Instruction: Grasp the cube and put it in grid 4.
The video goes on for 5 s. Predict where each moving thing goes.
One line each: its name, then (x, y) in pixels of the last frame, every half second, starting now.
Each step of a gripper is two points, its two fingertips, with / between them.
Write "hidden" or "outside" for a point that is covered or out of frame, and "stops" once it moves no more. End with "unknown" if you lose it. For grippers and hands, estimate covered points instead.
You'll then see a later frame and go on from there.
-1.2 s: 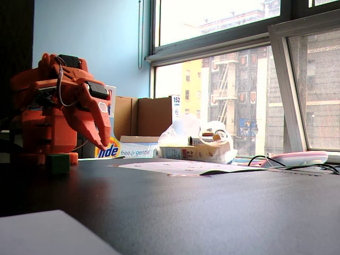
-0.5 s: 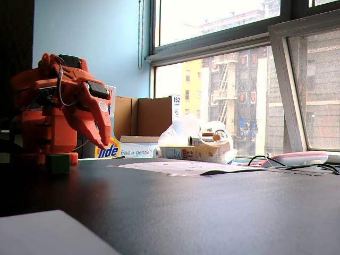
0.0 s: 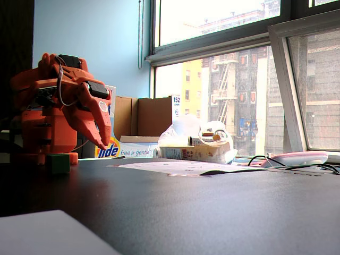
green cube: (58, 164) (58, 164) (58, 164) (58, 164) (58, 164) (58, 164) (58, 164) (56, 164) (56, 154) (94, 128) (154, 104)
orange gripper: (105, 150)/(107, 146) (104, 151)/(107, 147) (101, 154)/(106, 148) (92, 152)/(103, 142) (81, 144)/(90, 136) (59, 147)/(65, 146) (47, 155)/(49, 157) (53, 160)/(55, 163) (57, 153)/(60, 155) (90, 127)/(101, 128) (144, 103)/(163, 103)

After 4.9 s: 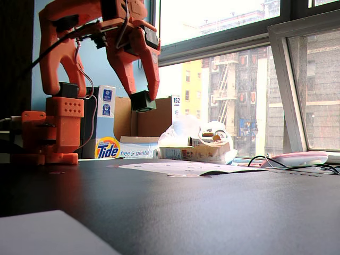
green cube: (143, 101) (198, 115) (220, 131) (224, 143) (218, 155) (216, 159) stops
orange gripper: (133, 99)/(152, 100) (189, 117)/(207, 114) (212, 133)/(228, 130) (215, 145)/(231, 142) (210, 156)/(226, 155) (189, 149)/(204, 145) (156, 128)/(172, 120) (124, 108)/(140, 95) (104, 122)/(115, 111) (92, 159)/(95, 154) (91, 165)/(93, 162)

